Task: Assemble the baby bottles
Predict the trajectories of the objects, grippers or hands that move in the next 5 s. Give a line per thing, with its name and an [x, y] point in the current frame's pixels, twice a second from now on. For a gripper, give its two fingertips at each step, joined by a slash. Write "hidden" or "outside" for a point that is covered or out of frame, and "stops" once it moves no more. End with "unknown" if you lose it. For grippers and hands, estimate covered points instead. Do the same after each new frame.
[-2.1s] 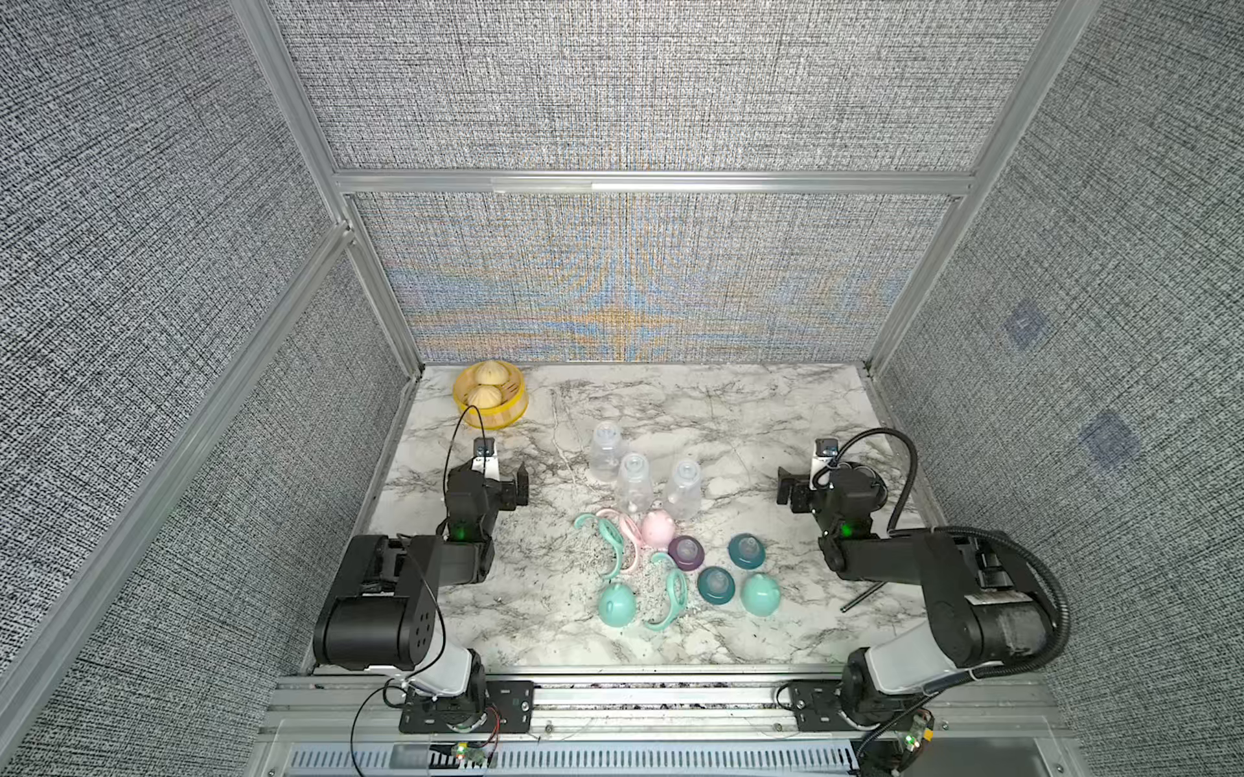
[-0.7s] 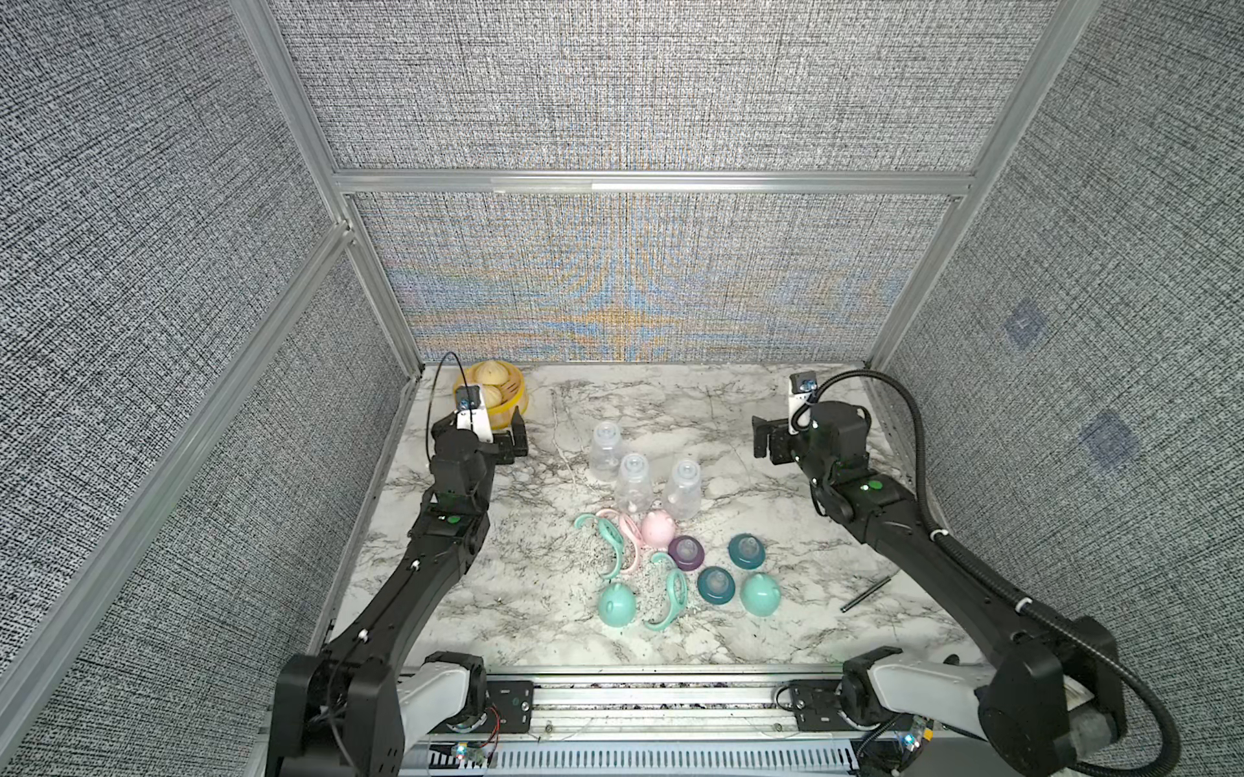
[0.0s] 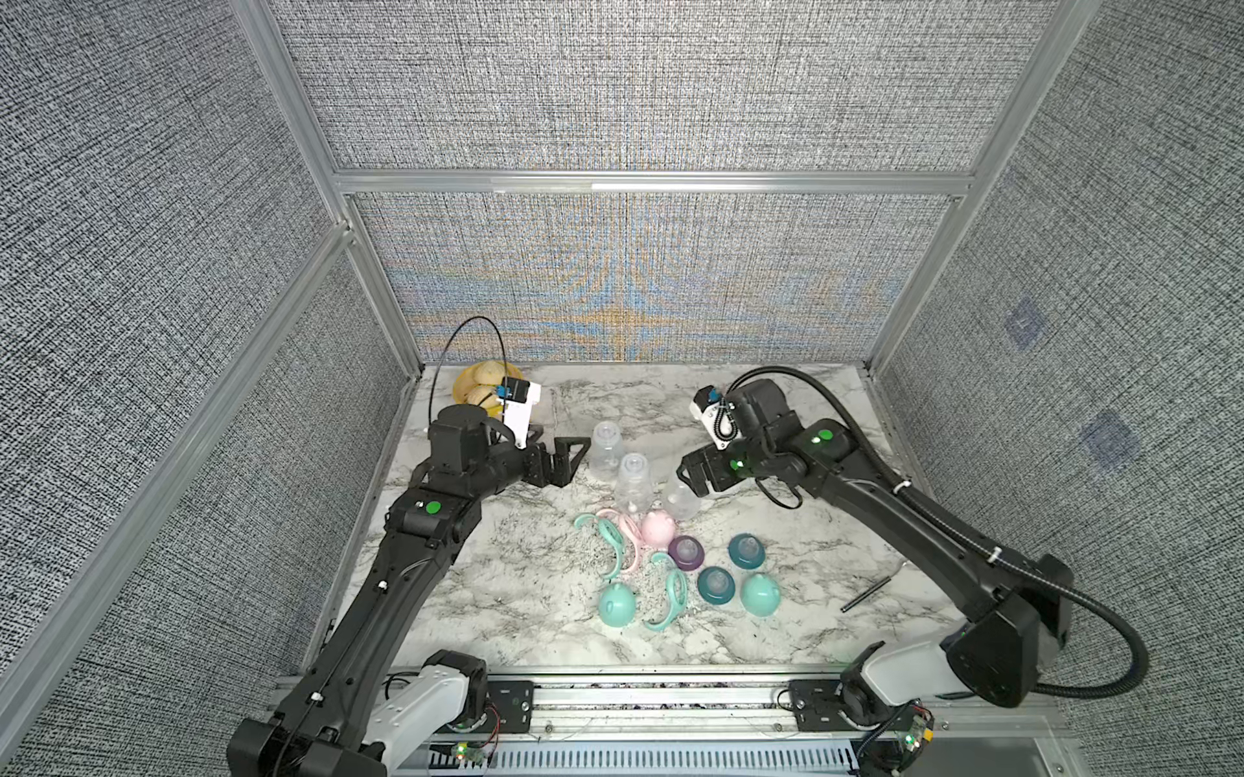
clear baby bottle: [684, 488] [684, 488] [684, 488] [684, 490] [686, 494] [687, 498] [679, 501] [671, 498] [663, 476] [645, 463] [640, 464]
robot's left gripper: [544, 429]/[589, 442] [583, 461]/[624, 482] [593, 470]/[633, 497] [598, 473]/[637, 503] [630, 475]/[661, 515] [663, 480]/[689, 526] [671, 476]/[694, 524] [674, 478]/[694, 517] [657, 465]/[683, 499] [634, 453]/[665, 485] [628, 456]/[660, 486]
robot's right gripper: [682, 472]/[721, 451] [668, 488]/[702, 468] [666, 484]/[695, 467] [672, 477]/[692, 467] [692, 451]/[717, 437] [686, 484]/[708, 465] [674, 493]/[696, 475] [668, 494]/[698, 470] [712, 520]/[744, 501] [678, 612]/[704, 602] [665, 626]/[682, 626]

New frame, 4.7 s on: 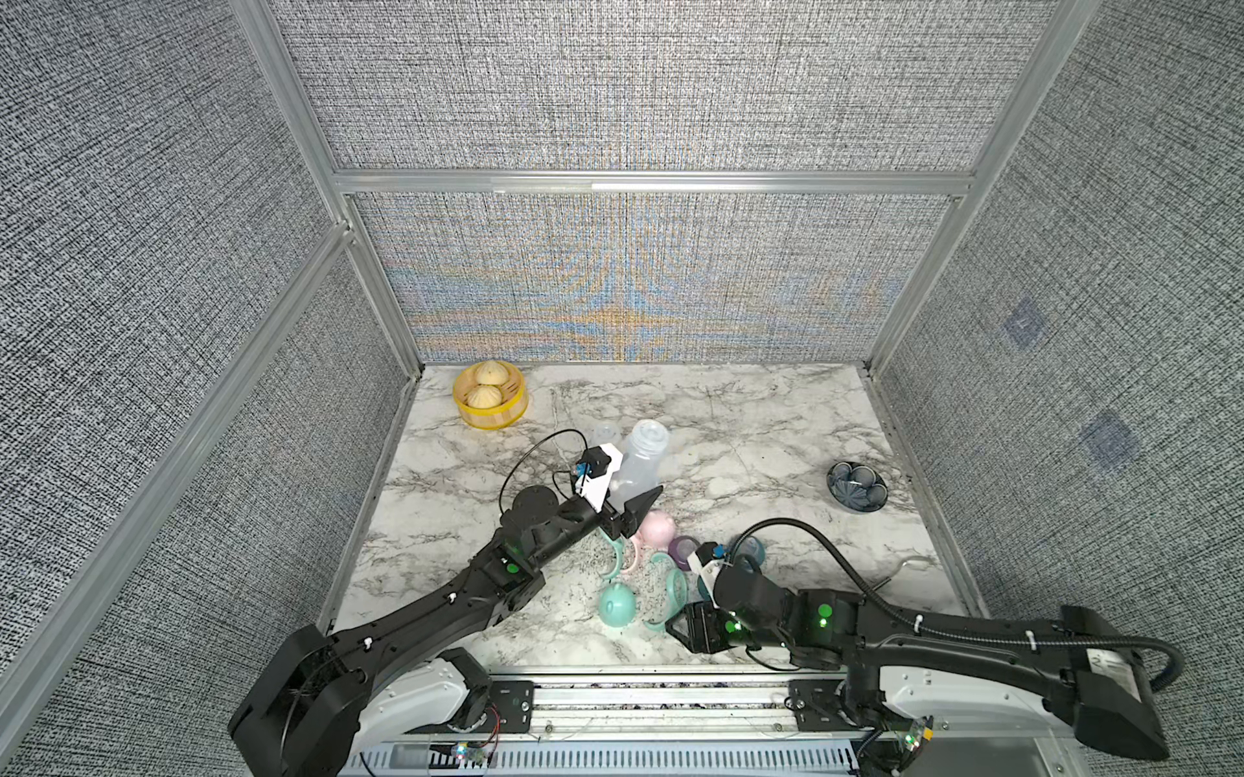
clear baby bottle: [640, 464] [640, 464] [636, 466] [636, 468] [636, 470] [640, 472] [638, 472] [638, 473] [639, 476] [648, 487] [655, 494]
mint handle ring: [671, 591] [671, 591] [671, 591] [667, 583] [665, 579] [667, 581] [667, 579] [664, 575] [670, 559] [715, 509] [711, 464]
robot's left gripper: [629, 456]/[660, 487] [627, 457]/[659, 487] [625, 458]/[657, 489] [624, 461]/[656, 492] [624, 463]/[656, 493] [626, 466]/[658, 496] [627, 465]/[658, 496] [627, 466]/[657, 497] [629, 468]/[659, 499] [640, 473]/[668, 506] [652, 483]/[676, 519]
robot's right gripper: [668, 626]/[689, 620] [657, 625]/[673, 626] [654, 613]/[668, 616] [654, 608]/[663, 611] [658, 604]/[664, 606] [666, 603]/[678, 605] [650, 602]/[661, 604] [652, 603]/[658, 604] [662, 583]/[666, 584] [721, 545]/[728, 545] [740, 486]/[748, 484]

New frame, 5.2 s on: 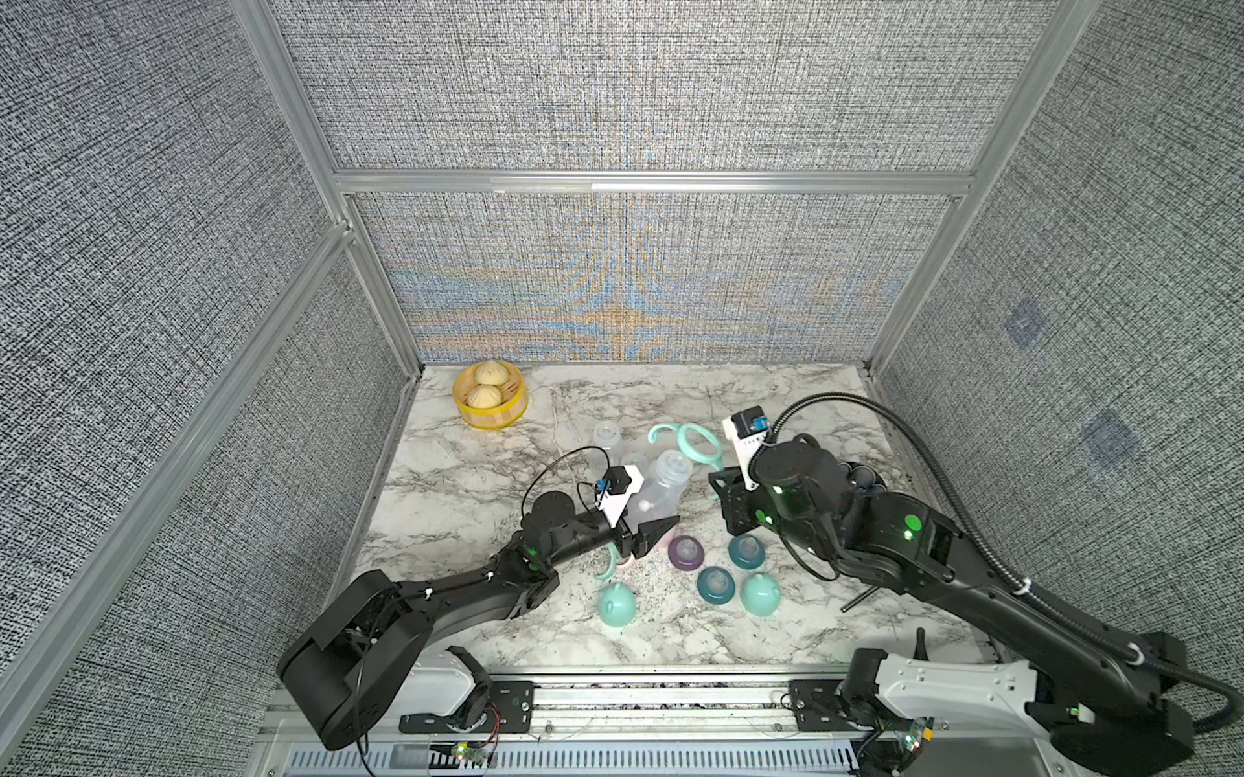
mint handle ring: [696, 447] [679, 457] [663, 468] [662, 468] [659, 466] [651, 470] [647, 474] [647, 474] [647, 474] [649, 476] [653, 491]
dark teal nipple collar: [715, 585] [715, 585] [715, 585] [715, 585] [715, 585] [715, 585] hidden hidden hidden hidden [713, 528]
robot's right gripper: [719, 477]/[726, 474] [698, 493]/[705, 489] [689, 494]/[696, 489] [691, 498]/[698, 492] [715, 511]/[753, 484] [721, 566]/[756, 540] [699, 595]/[732, 568] [694, 593]/[727, 570] [693, 596]/[724, 575] [696, 591]/[723, 574] [702, 536]/[732, 520]

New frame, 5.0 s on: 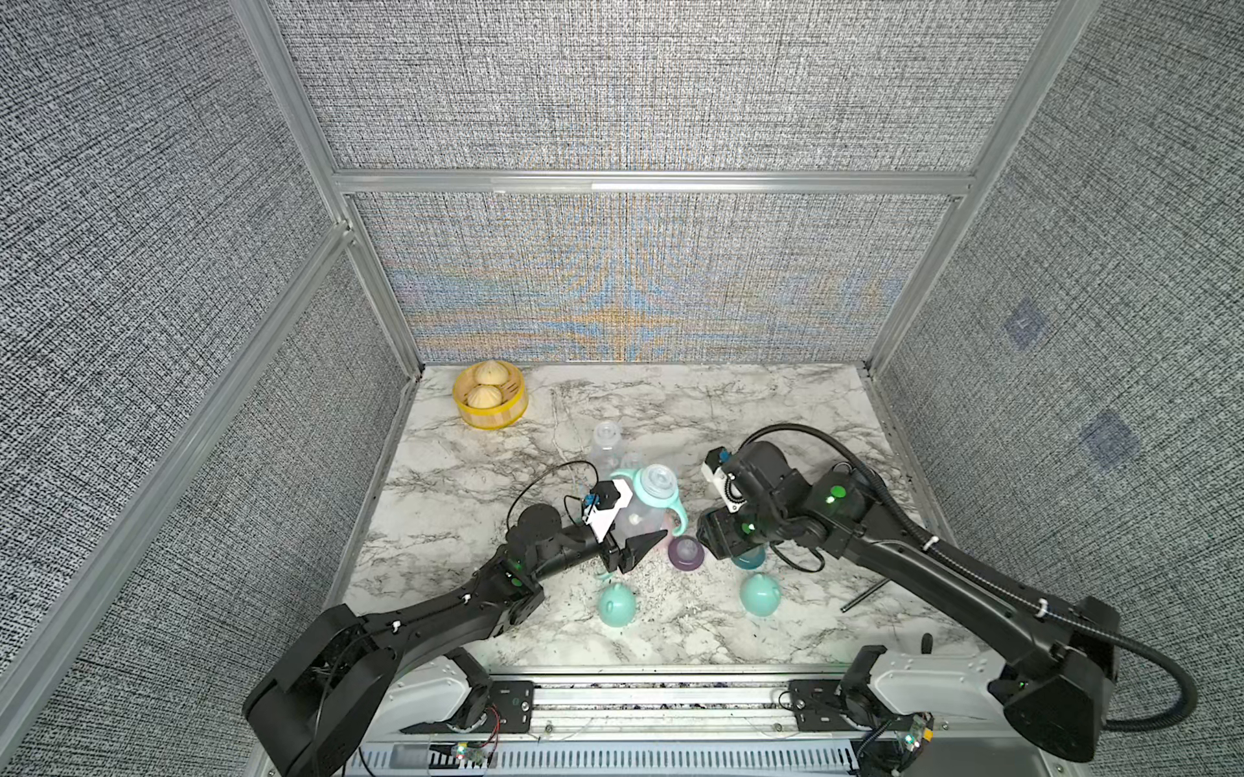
clear baby bottle: [645, 509] [651, 526] [659, 535] [665, 536] [665, 536] [665, 536] [666, 535] [667, 534] [665, 526] [661, 509] [663, 502]
mint handle ring: [653, 491] [659, 509] [668, 519] [674, 519] [674, 519] [674, 519] [675, 518] [676, 517] [673, 507] [667, 488] [672, 478]
dark teal nipple collar: [713, 528] [708, 499] [694, 500] [686, 501] [684, 502] [683, 503] [683, 505] [684, 507] [680, 497] [673, 472] [678, 463]
robot's left gripper: [642, 494]/[665, 531] [648, 511]/[668, 550] [662, 520]/[679, 559] [672, 520]/[687, 561] [673, 519]/[688, 559] [672, 518]/[688, 558] [668, 516]/[687, 555] [657, 503]/[686, 538] [651, 493]/[685, 524] [650, 479]/[687, 507] [664, 476]/[692, 510]
robot's right gripper: [702, 536]/[732, 520] [707, 511]/[735, 492] [693, 518]/[718, 496] [683, 516]/[708, 494] [680, 522]/[705, 498] [676, 519]/[700, 496] [673, 523]/[699, 499] [667, 512]/[701, 501] [665, 498]/[703, 498] [683, 493]/[731, 490] [690, 504]/[726, 475]

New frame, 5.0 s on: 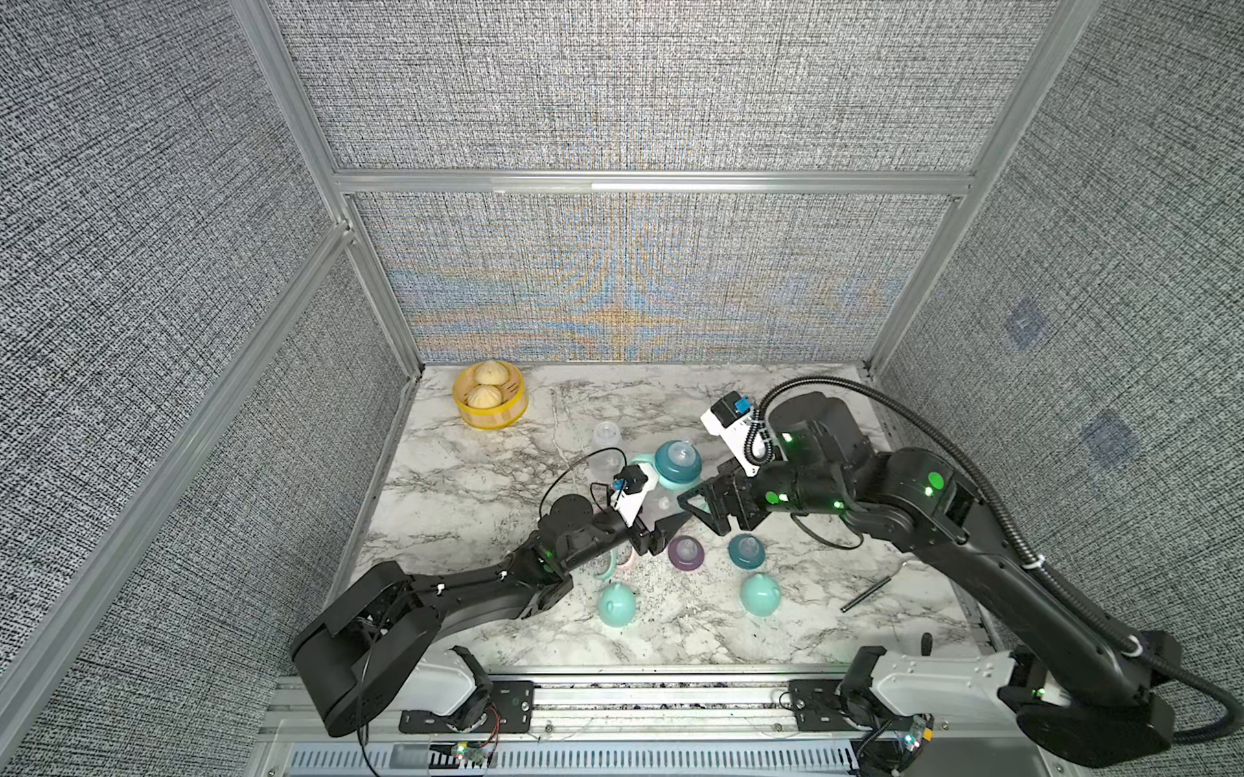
robot's left gripper: [665, 477]/[692, 512] [680, 500]/[697, 537] [684, 504]/[699, 541] [684, 503]/[699, 541] [683, 503]/[698, 541] [665, 478]/[692, 513] [643, 458]/[684, 482] [655, 457]/[693, 484] [673, 481]/[697, 516] [688, 496]/[703, 533] [687, 500]/[702, 537]
robot's right gripper: [690, 503]/[725, 473] [698, 500]/[728, 466] [681, 496]/[704, 462] [675, 490]/[696, 459] [676, 488]/[694, 463] [671, 471]/[694, 450] [658, 443]/[692, 436] [687, 452]/[719, 434] [706, 490]/[730, 462] [690, 491]/[710, 467] [684, 480]/[703, 457]

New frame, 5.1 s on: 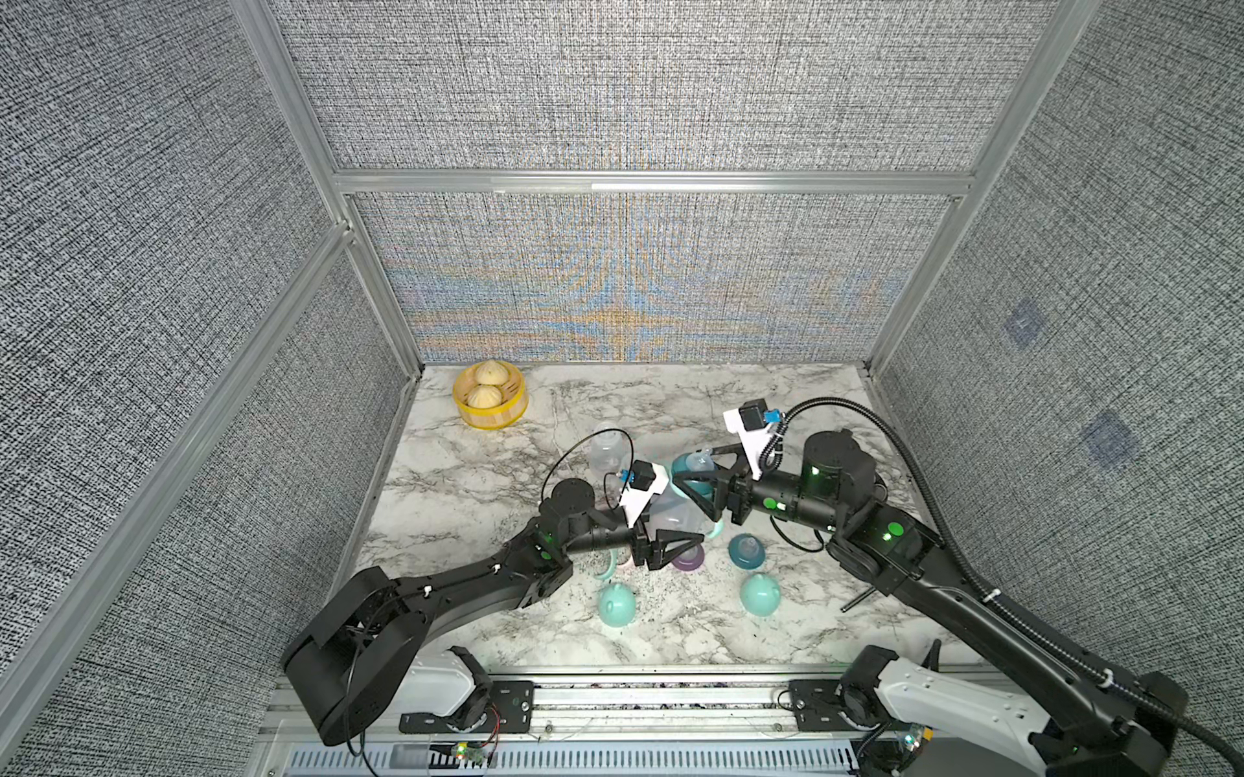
clear baby bottle: [676, 511] [675, 508] [667, 495] [661, 486] [666, 491] [672, 496] [678, 499] [686, 472] [707, 451] stops
mint handle ring: [688, 490] [686, 487] [674, 473] [667, 461] [674, 466] [683, 471] [690, 476] [698, 447] [707, 435] hidden hidden
dark teal nipple collar: [694, 474] [690, 471] [678, 457] [671, 445] [680, 450] [689, 456] [696, 460] [704, 435] stops
robot's left gripper: [686, 500]/[702, 537] [685, 499]/[701, 535] [658, 471]/[692, 502] [645, 460]/[684, 487] [655, 470]/[687, 501] [676, 484]/[701, 518] [680, 487]/[703, 521] [657, 473]/[695, 511] [614, 476]/[659, 506] [599, 479]/[645, 507] [598, 480]/[644, 508]
robot's right gripper: [683, 479]/[702, 456] [681, 477]/[699, 457] [663, 453]/[692, 441] [662, 436]/[696, 429] [694, 473]/[718, 446] [677, 488]/[702, 466] [679, 475]/[697, 462] [684, 445]/[713, 434] [692, 428]/[721, 420] stops

